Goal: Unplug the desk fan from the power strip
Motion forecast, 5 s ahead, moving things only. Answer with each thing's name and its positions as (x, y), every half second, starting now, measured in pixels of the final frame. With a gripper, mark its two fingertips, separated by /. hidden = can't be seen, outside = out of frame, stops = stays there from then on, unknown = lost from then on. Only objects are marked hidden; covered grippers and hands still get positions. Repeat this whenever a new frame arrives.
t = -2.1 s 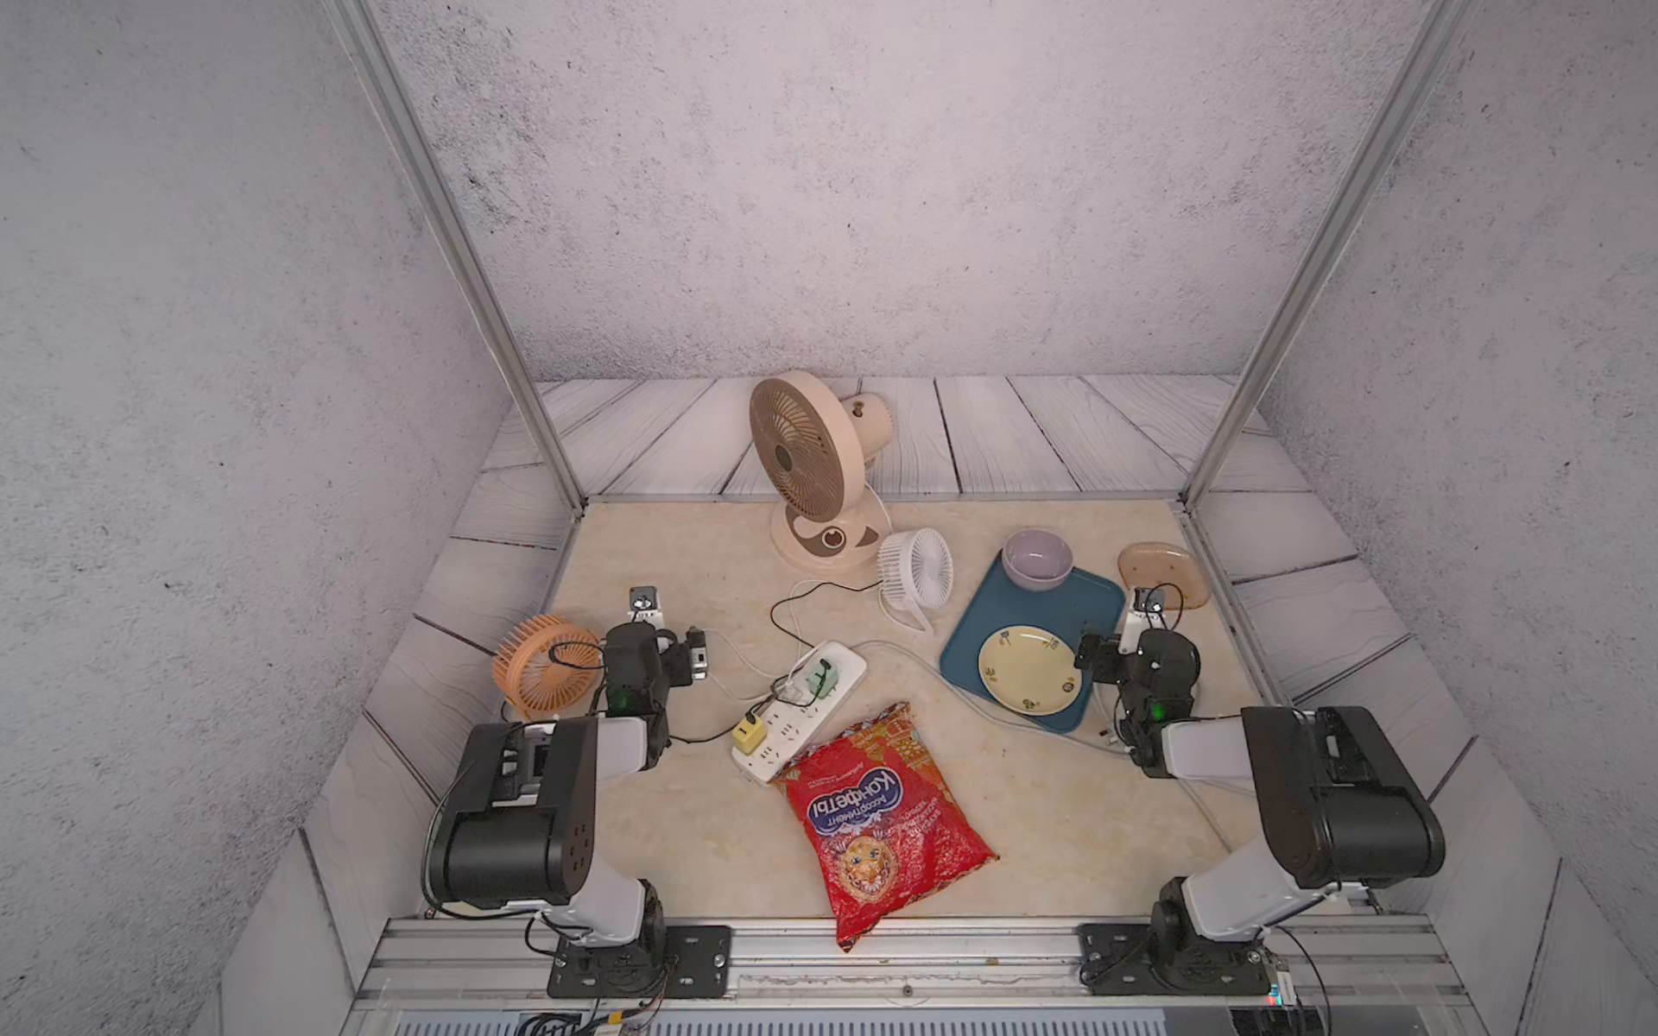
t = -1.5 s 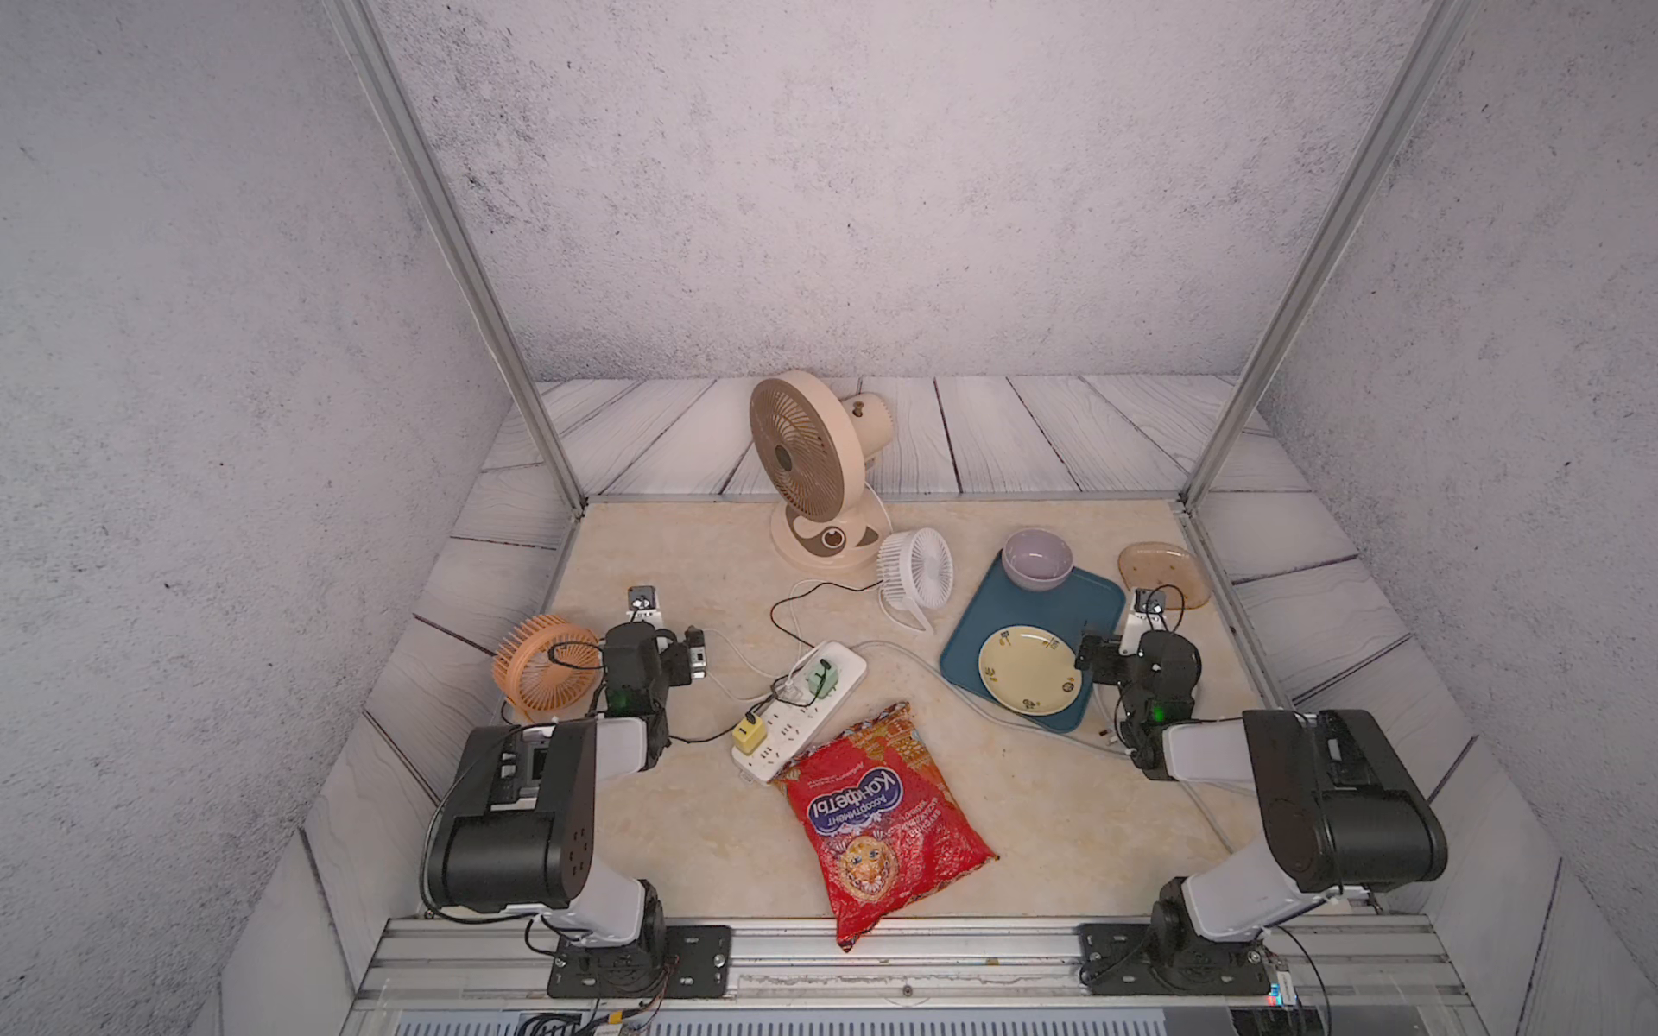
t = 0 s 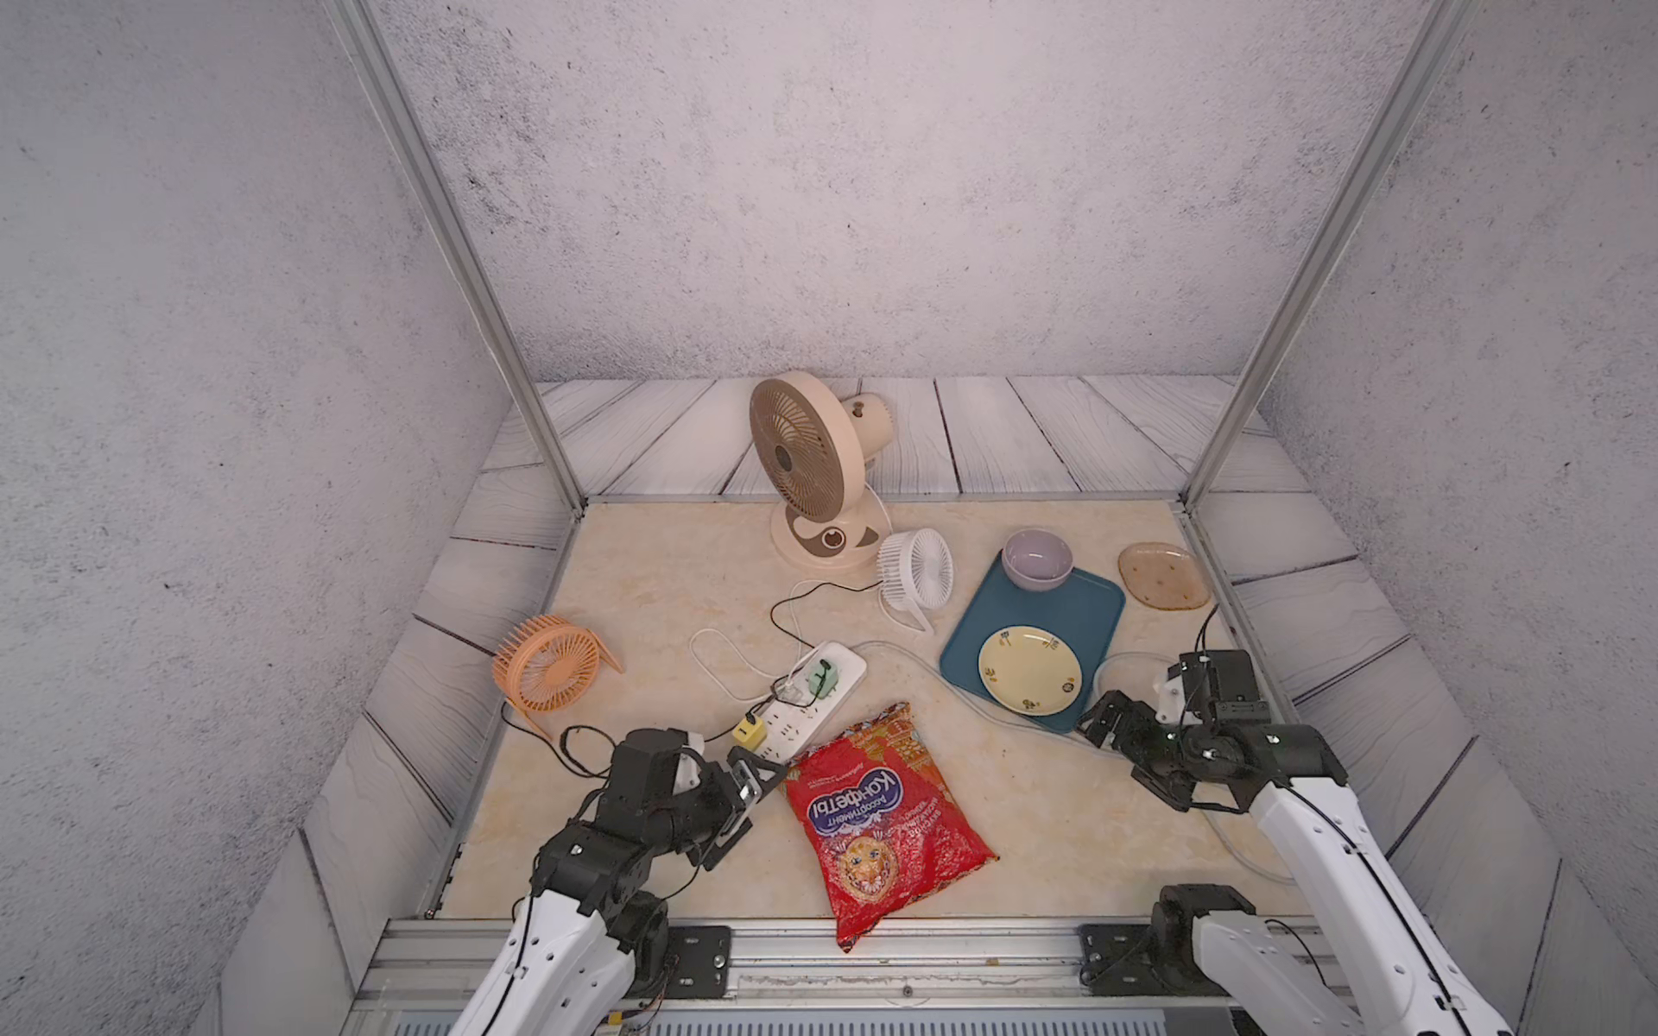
red snack bag: (881, 821) (889, 821) (875, 811) (858, 644) (685, 560) (698, 538) (707, 538) (684, 554) stops
robot's left gripper: (751, 822)/(785, 773) (820, 824)/(857, 794) (843, 783)/(844, 782) (843, 621)/(844, 621) (658, 480)/(659, 479) (674, 480)/(674, 479) (668, 504)/(688, 458) (625, 483)/(667, 437) (671, 536)/(727, 497) (680, 608)/(739, 571) (678, 614)/(737, 577)
robot's right gripper: (1076, 725)/(1132, 771) (1074, 711)/(1128, 756) (1076, 711)/(1132, 755) (1085, 703)/(1142, 746) (1082, 679)/(1139, 722) (1077, 649)/(1133, 689) (1085, 649)/(1143, 688) (1075, 632)/(1129, 669) (969, 647)/(1027, 656) (985, 693)/(1050, 690) (998, 712)/(1064, 706)

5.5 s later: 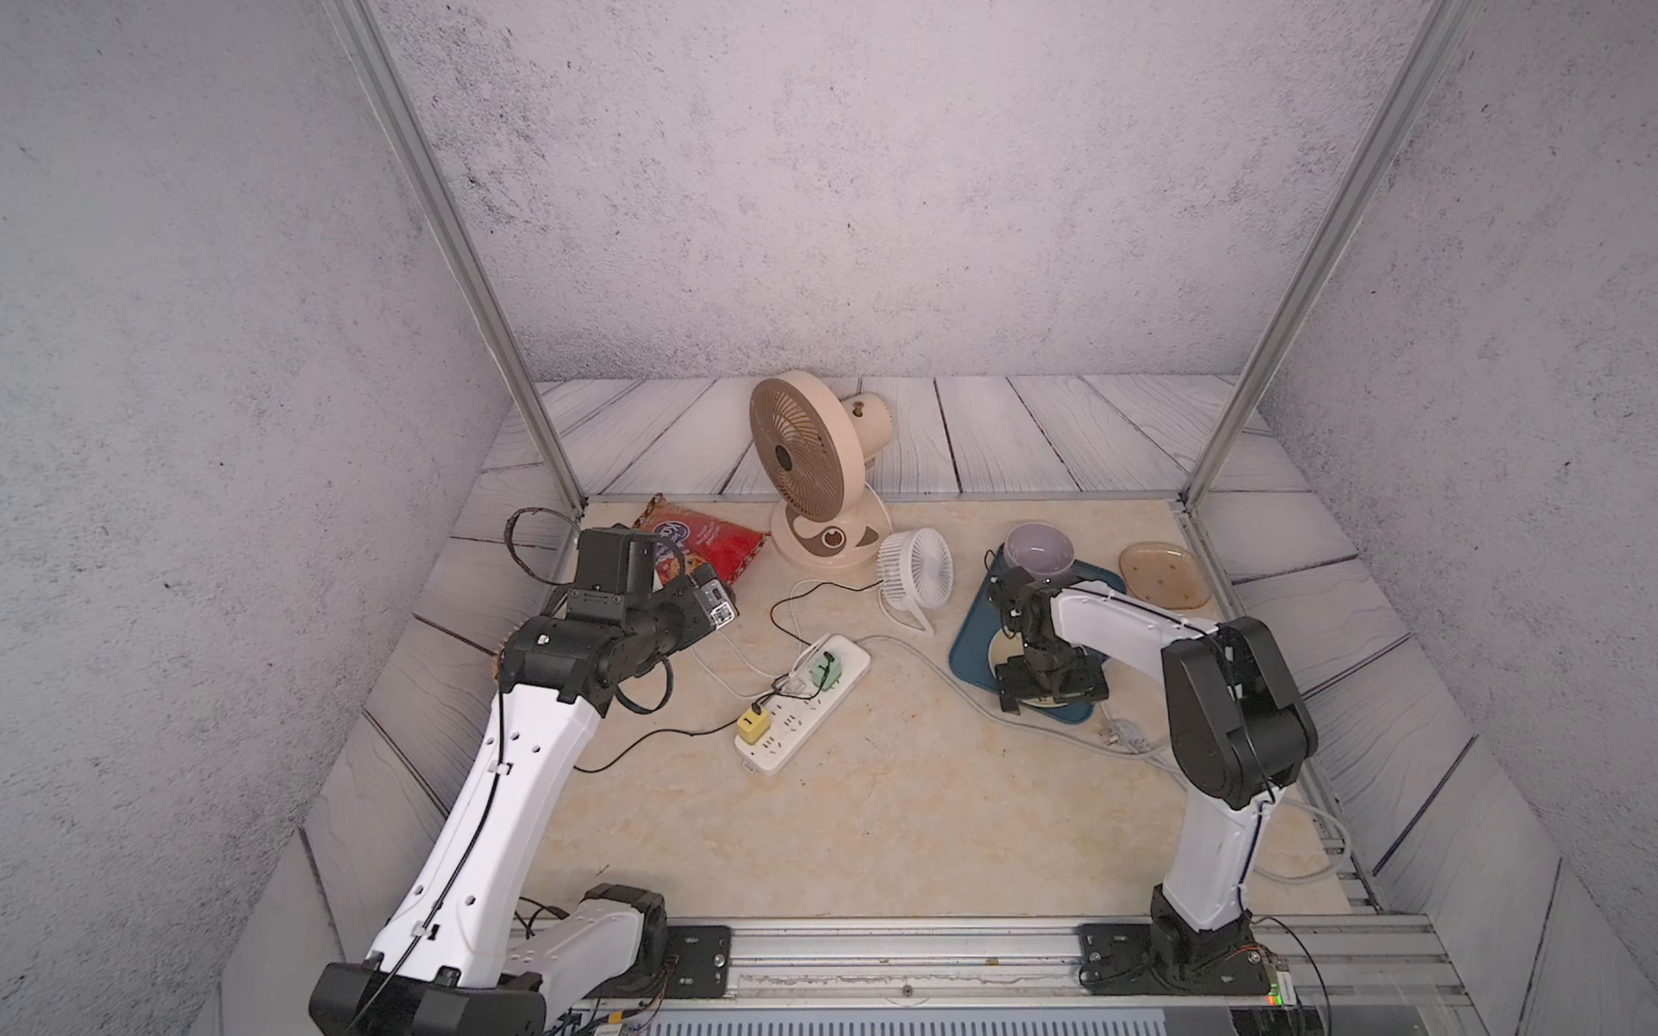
white power strip: (803, 702) (803, 702) (803, 702) (803, 702) (803, 702) (803, 702) (808, 707) (816, 715) (832, 730) stops
yellow plug: (754, 725) (754, 725) (754, 725) (754, 725) (754, 725) hidden hidden (777, 746) (801, 769) (816, 772) (818, 774)
green plug: (824, 671) (824, 671) (824, 671) (824, 671) (824, 671) (824, 671) (826, 673) (829, 676) (839, 689) stops
teal tray: (1036, 635) (1049, 596) stops
yellow plate: (1041, 666) (1054, 622) stops
robot's left gripper: (669, 630)/(729, 592) (661, 660)/(722, 619) (661, 737)/(705, 691) (691, 710)/(735, 692) (715, 706)/(764, 715) (736, 701)/(770, 716) (752, 715)/(770, 723) (772, 732)/(790, 738) (791, 755)/(811, 759) (805, 759)/(825, 762) (809, 759)/(828, 761)
robot's right gripper: (1022, 709)/(1088, 702) (1044, 672)/(1108, 666) (941, 652)/(999, 642) (891, 696)/(946, 694) (895, 688)/(952, 698) (912, 675)/(970, 686) (920, 676)/(978, 687) (918, 688)/(967, 711) (880, 706)/(913, 733) (862, 730)/(886, 748) (857, 746)/(879, 761)

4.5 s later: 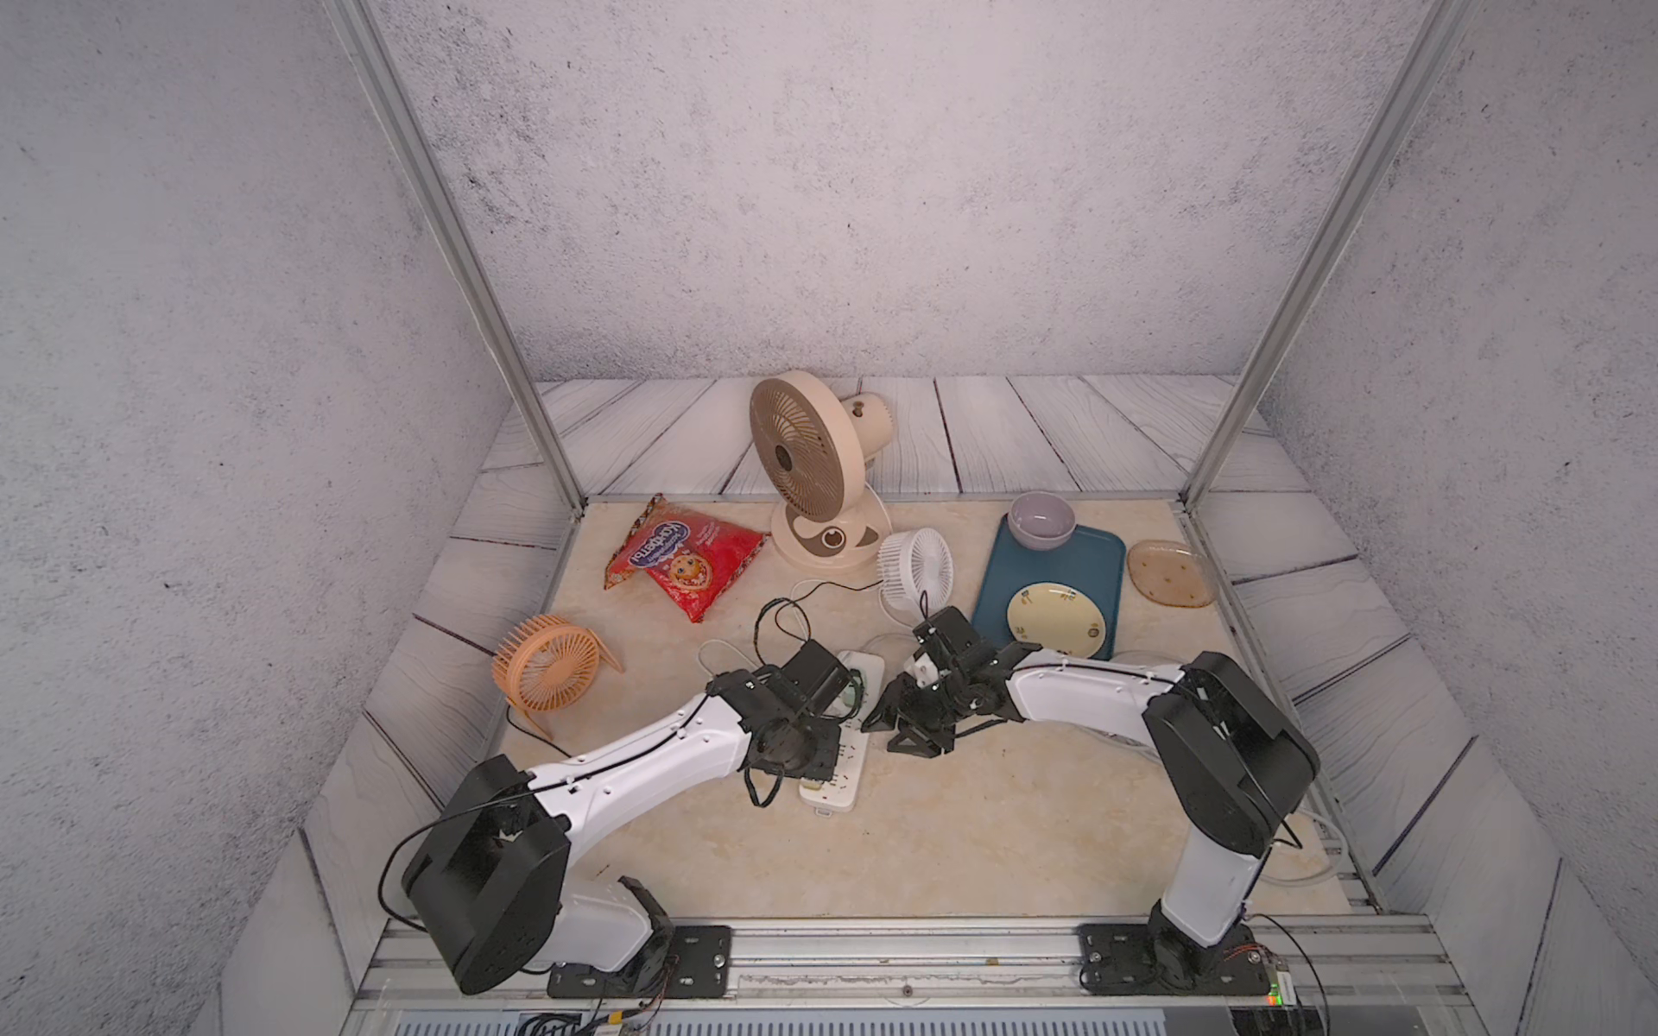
robot's left gripper: (805, 759)/(825, 762) (809, 759)/(828, 761) (814, 760)/(834, 763) (812, 760)/(832, 763) (817, 758)/(837, 761) (817, 760)/(837, 763) (816, 766)/(836, 769) (817, 768)/(837, 772) (821, 767)/(841, 772) (834, 732)/(854, 737) (824, 730)/(844, 734)
robot's right gripper: (862, 730)/(886, 748) (857, 746)/(879, 761) (859, 752)/(874, 761) (860, 758)/(873, 767) (880, 742)/(897, 751) (858, 742)/(867, 746) (850, 746)/(851, 747) stops

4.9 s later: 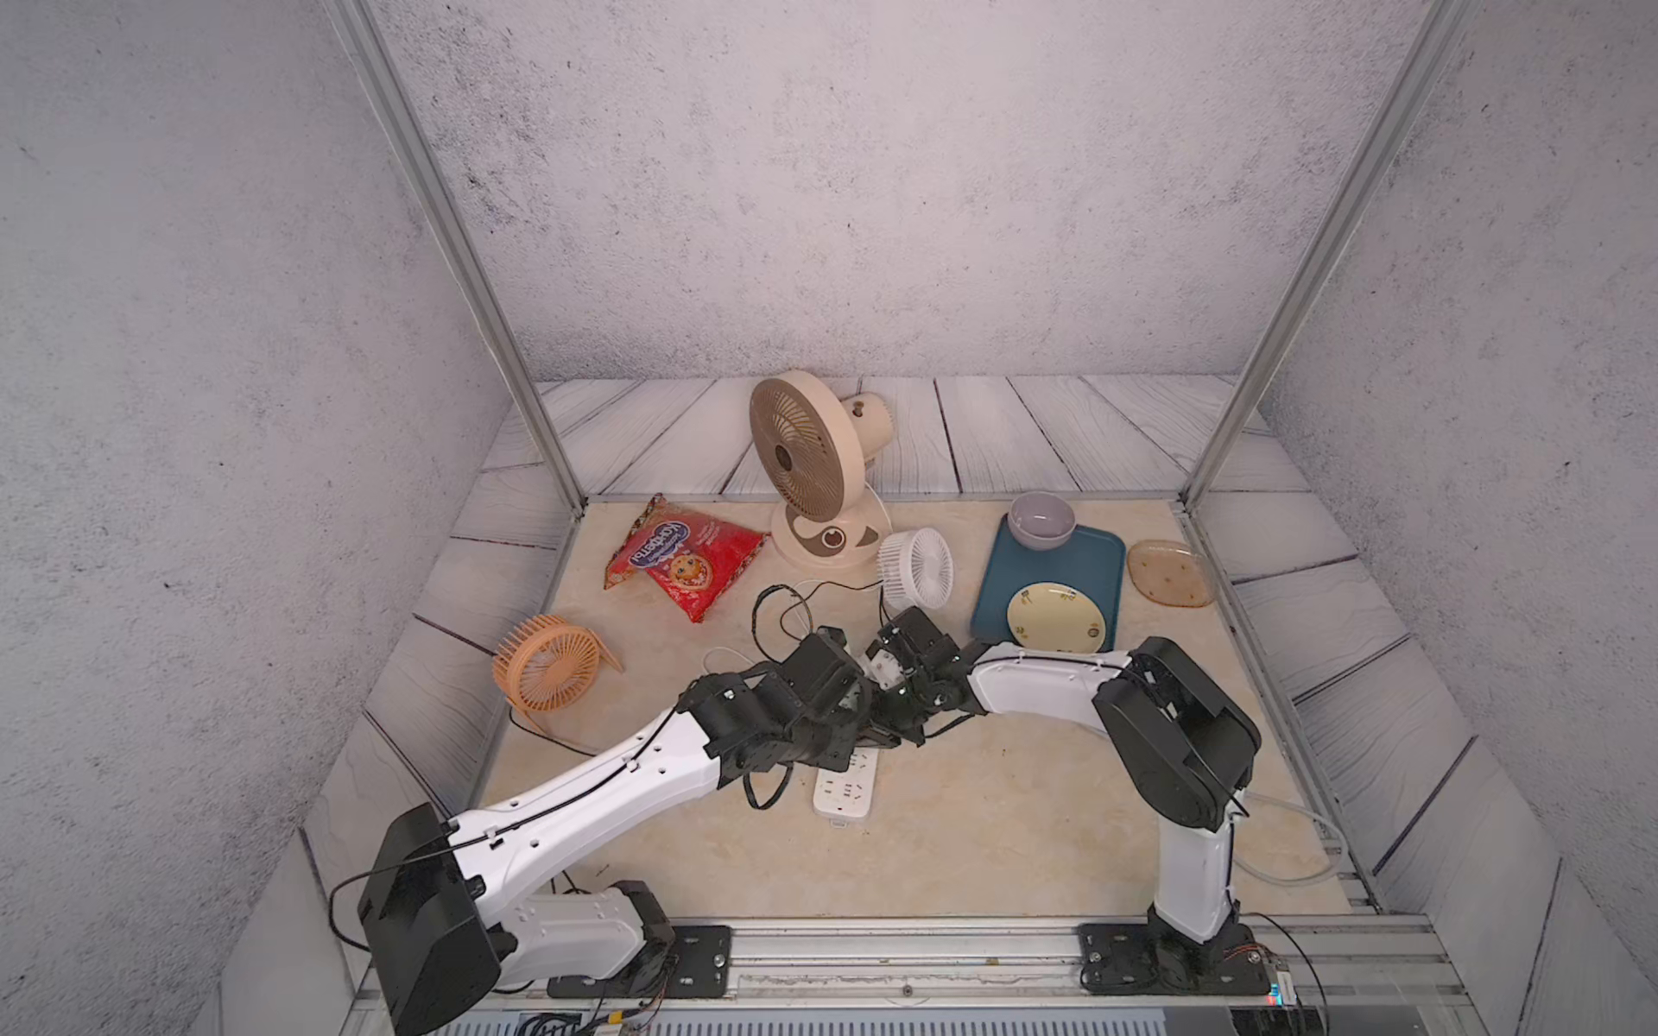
robot's left gripper: (827, 730)/(848, 735) (796, 739)/(817, 742) (703, 715)/(724, 711) (670, 706)/(687, 695) (650, 721)/(664, 707) (601, 734)/(651, 687) (694, 703)/(738, 676) (774, 718)/(806, 710) (819, 697)/(848, 698) (822, 702)/(849, 703) (812, 691)/(849, 691)
robot's right gripper: (846, 747)/(847, 748) (846, 746)/(847, 746) (852, 739)/(872, 746) (893, 724)/(916, 733) (931, 712)/(956, 723) (944, 695)/(969, 706) (922, 680)/(949, 687) (906, 706)/(930, 715) (881, 716)/(901, 731) (865, 719)/(883, 736) (880, 722)/(901, 739)

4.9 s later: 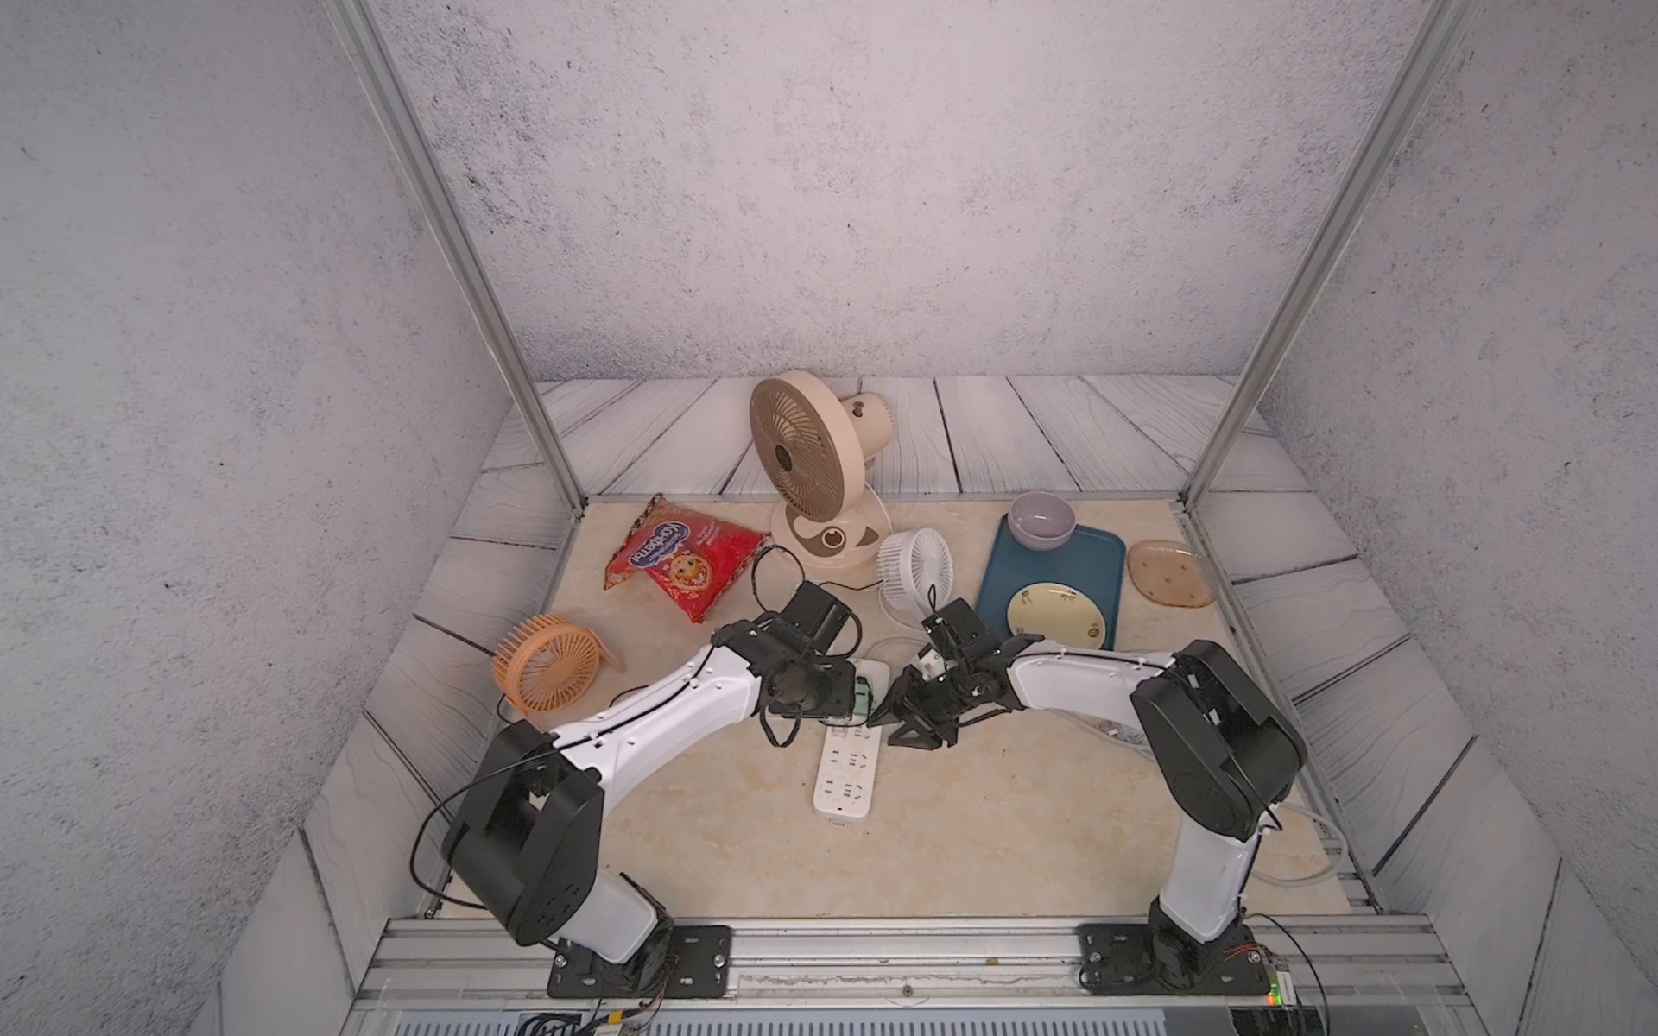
white power strip: (852, 741) (852, 741) (852, 741) (852, 741) (851, 741) (845, 741) (821, 756) stops
robot's left gripper: (823, 700)/(854, 701) (761, 737)/(801, 726) (737, 770)/(781, 746) (726, 776)/(772, 748) (752, 776)/(792, 751) (744, 773)/(785, 746) (732, 785)/(776, 757) (764, 770)/(769, 761) (803, 740)/(804, 738) (803, 752)/(804, 750) (831, 750)/(831, 749)
robot's right gripper: (869, 723)/(888, 740) (888, 661)/(919, 662) (904, 716)/(916, 674) (877, 716)/(880, 675) (860, 715)/(861, 681) (850, 714)/(852, 688) (832, 722)/(843, 698) stops

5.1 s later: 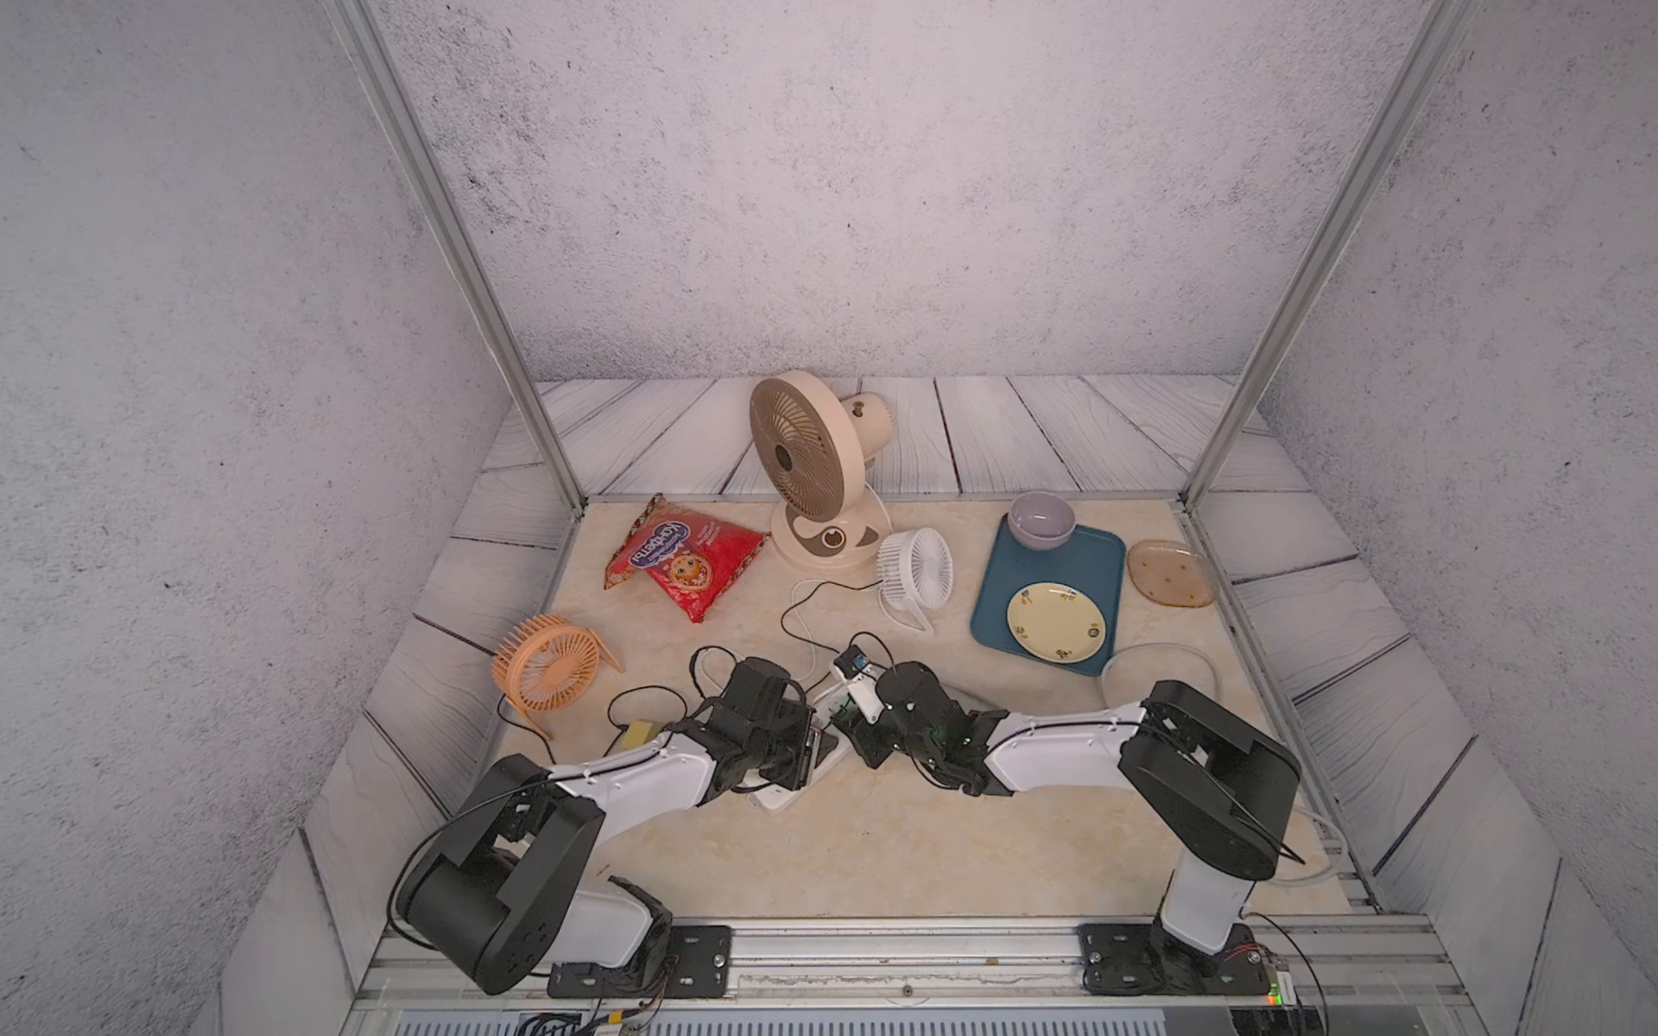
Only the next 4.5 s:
white power strip: (813, 746) (808, 761) (808, 763) (808, 764) (808, 764) (808, 764) (808, 764) (806, 764) (800, 767) (759, 777)
green plug: (845, 717) (839, 730) (843, 732) (845, 733) (846, 726) (849, 715) (852, 704) (912, 591) (1000, 601) (956, 660)
robot's left gripper: (831, 751)/(831, 749) (818, 768)/(819, 766) (819, 774)/(820, 772) (820, 776)/(820, 774) (816, 775)/(817, 774) (816, 775)/(817, 773) (812, 775)/(813, 774) (807, 777)/(807, 776) (800, 779)/(800, 777) (760, 787)/(761, 784)
robot's right gripper: (832, 719)/(851, 702) (829, 728)/(848, 710) (835, 735)/(852, 715) (834, 738)/(852, 718) (828, 713)/(847, 696) (831, 711)/(850, 692) (844, 731)/(861, 711) (902, 591)/(924, 583) (990, 598)/(1013, 600) (942, 654)/(963, 658)

